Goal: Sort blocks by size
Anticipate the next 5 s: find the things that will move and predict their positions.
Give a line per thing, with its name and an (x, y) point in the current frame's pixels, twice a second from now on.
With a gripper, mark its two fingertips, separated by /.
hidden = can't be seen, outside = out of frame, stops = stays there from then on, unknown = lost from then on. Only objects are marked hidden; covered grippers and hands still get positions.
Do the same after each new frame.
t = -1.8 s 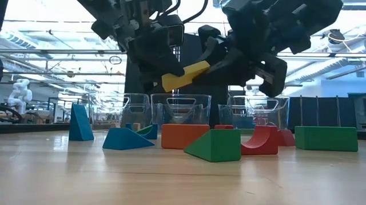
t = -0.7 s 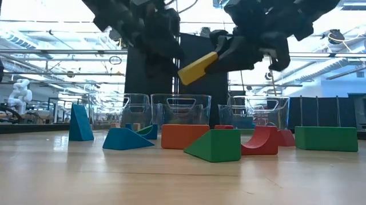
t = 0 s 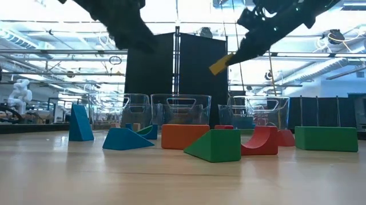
yellow block: (222, 64) (237, 87) hidden hidden hidden hidden hidden hidden hidden hidden hidden
robot's left gripper: (154, 53)/(157, 45) (139, 72)/(144, 67) (145, 77)/(151, 73) (149, 92)/(155, 91) (149, 104)/(156, 105) (168, 90)/(170, 89) (188, 105)/(189, 107) (196, 112)/(189, 116) (202, 106)/(193, 110) (210, 120)/(198, 126) (218, 133)/(203, 139)
robot's right gripper: (226, 64)/(226, 64) (242, 88)/(243, 88) (241, 109)/(242, 109) (239, 113)/(241, 113) (238, 107)/(242, 108) (240, 76)/(240, 79) (254, 81)/(253, 85) (257, 76)/(255, 79) (258, 73)/(256, 77) (270, 85)/(267, 87) (273, 87)/(271, 90)

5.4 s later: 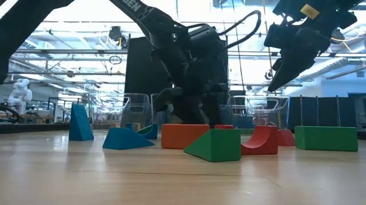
long green rectangular block: (327, 139) (327, 139) (327, 139) (327, 139) (327, 139) (327, 139) (327, 139) (337, 140) stops
clear plastic bin: (181, 113) (181, 113) (178, 113) (173, 113) stops
robot's left gripper: (220, 129)/(205, 135) (224, 126)/(213, 130) (221, 124)/(216, 130) (218, 117)/(214, 123) (208, 120)/(205, 126) (212, 121)/(210, 129) (208, 120)/(206, 128) (228, 122)/(228, 131) (214, 106)/(214, 115) (206, 123)/(205, 133) (221, 111)/(222, 121)
robot's right gripper: (272, 88)/(270, 90) (266, 83)/(265, 86) (269, 80)/(266, 83) (256, 104)/(251, 104) (241, 121)/(237, 120) (239, 128)/(235, 126) (234, 142)/(230, 139) (241, 144)/(235, 141) (242, 131)/(237, 127) stops

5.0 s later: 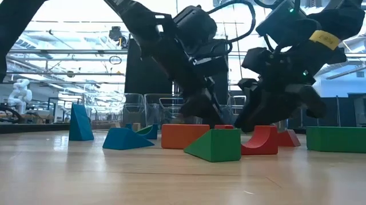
flat red block: hidden hidden hidden hidden hidden hidden hidden hidden (236, 85) (240, 90) (245, 99)
robot's left gripper: (221, 111)/(222, 121) (201, 89)/(202, 97) (195, 83)/(197, 91) (191, 85)/(193, 93) (190, 86)/(192, 94) (186, 88)/(188, 96) (181, 91)/(183, 98) (169, 78)/(172, 84) (157, 79)/(161, 84) (165, 91)/(166, 93) (172, 94)/(173, 95)
robot's right gripper: (243, 132)/(237, 127) (221, 119)/(216, 114) (222, 131)/(219, 129) (228, 134)/(226, 134) (238, 122)/(231, 118) (243, 129)/(219, 121) (245, 148)/(226, 142) (246, 146)/(236, 144) (244, 107)/(236, 107) (236, 75)/(234, 76) (239, 99)/(240, 100)

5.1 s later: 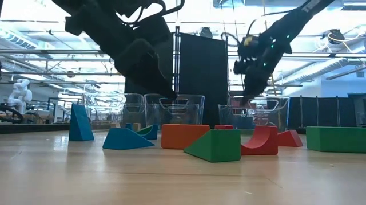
flat red block: (246, 100) (247, 116) stops
flat blue block: hidden hidden hidden hidden hidden hidden hidden (242, 106) (248, 91) (246, 88) (244, 86)
robot's left gripper: (174, 96)/(175, 97) (183, 104)/(185, 108) (190, 102)/(190, 106) (194, 101)/(188, 106) (203, 128)/(196, 133) (208, 140)/(202, 144) (211, 136)/(210, 138) (228, 114)/(229, 114) (237, 94)/(240, 93) (240, 89)/(243, 87) (241, 88)/(244, 86)
robot's right gripper: (241, 105)/(241, 106) (242, 120)/(243, 121) (241, 117)/(243, 118) (240, 85)/(242, 88) (255, 53)/(255, 58) (259, 46)/(258, 51) (262, 71)/(260, 74) (260, 69)/(254, 73) (261, 76)/(251, 82) (252, 83)/(246, 86) (251, 84)/(248, 85)

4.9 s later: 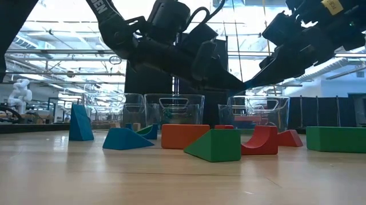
flat red block: (247, 119) (247, 119) (247, 119) (247, 119) (247, 119) (259, 126) hidden hidden hidden hidden hidden
flat blue block: (244, 87) (244, 81) (246, 85) (245, 91) (243, 102) (241, 120) stops
robot's left gripper: (241, 88)/(244, 86) (232, 79)/(239, 72) (212, 63)/(217, 58) (205, 74)/(210, 70) (202, 78)/(208, 74) (200, 82)/(205, 79) (189, 96)/(193, 95) (158, 115)/(163, 119) (143, 126)/(143, 130) (129, 136)/(127, 140) (130, 136)/(128, 141)
robot's right gripper: (251, 84)/(248, 85) (252, 78)/(249, 81) (252, 72)/(254, 72) (249, 89)/(251, 89) (241, 103)/(243, 103) (239, 106)/(243, 106) (240, 85)/(243, 86) (241, 71)/(243, 74) (238, 64)/(239, 68) stops

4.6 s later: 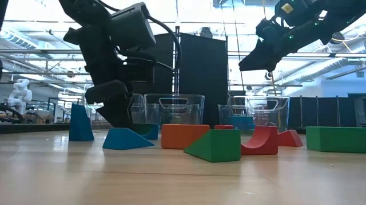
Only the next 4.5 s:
blue arch block: (144, 133) (145, 133) (165, 118) (192, 90) (203, 80) (203, 79) (195, 78) (187, 76) (180, 92) (174, 110)
robot's left gripper: (129, 136)/(127, 141) (131, 136)/(129, 140) (151, 122)/(151, 123) (180, 94)/(181, 94) (193, 83)/(193, 82) (192, 84)/(193, 82) (161, 74)/(162, 72) (142, 84)/(144, 83) (133, 94)/(134, 93) (134, 92)/(136, 92)
robot's right gripper: (238, 65)/(240, 69) (238, 64)/(239, 68) (229, 59)/(227, 65) (218, 69)/(212, 76) (207, 67)/(201, 77) (205, 75)/(202, 79) (197, 68)/(196, 72) (189, 59)/(190, 62) (178, 90)/(179, 92) (172, 105)/(174, 107)

